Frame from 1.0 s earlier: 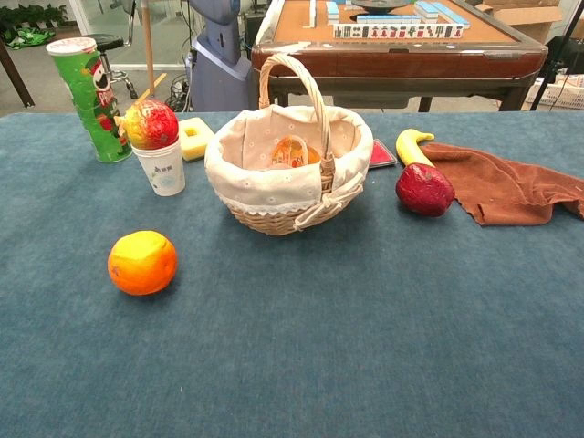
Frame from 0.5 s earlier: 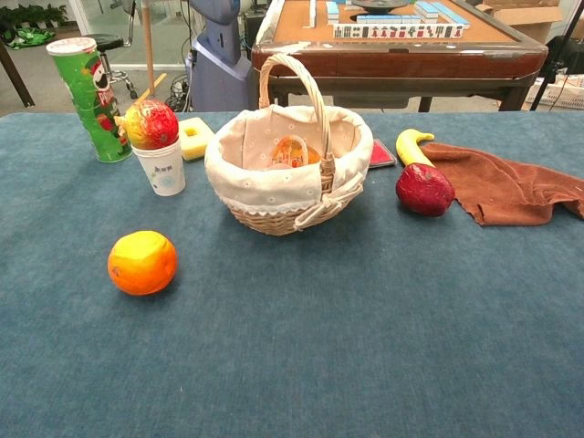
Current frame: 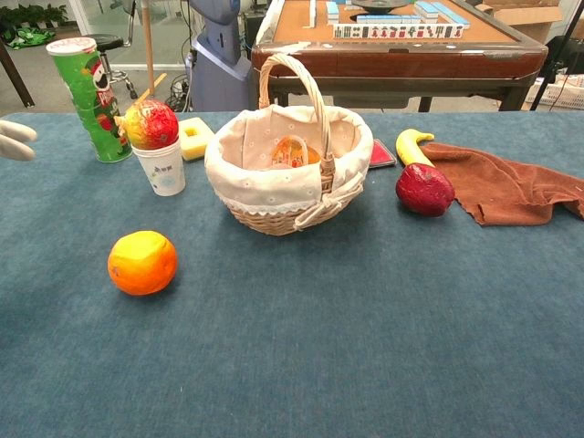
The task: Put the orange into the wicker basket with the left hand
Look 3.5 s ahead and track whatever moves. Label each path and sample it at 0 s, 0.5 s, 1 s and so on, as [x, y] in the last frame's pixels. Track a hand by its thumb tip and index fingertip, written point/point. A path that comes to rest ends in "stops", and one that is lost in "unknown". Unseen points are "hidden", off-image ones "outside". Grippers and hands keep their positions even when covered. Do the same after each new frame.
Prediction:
orange: [142, 263] [142, 263] [142, 263] [142, 251] [139, 190] [177, 145] [215, 135] [257, 149]
left robot hand: [0, 246]/[33, 156] [57, 289]/[136, 207] [112, 296]/[181, 225] [132, 284]/[185, 229] [136, 226]/[177, 164] [178, 183]/[211, 117] [218, 170]/[252, 102] [191, 159]/[247, 75]

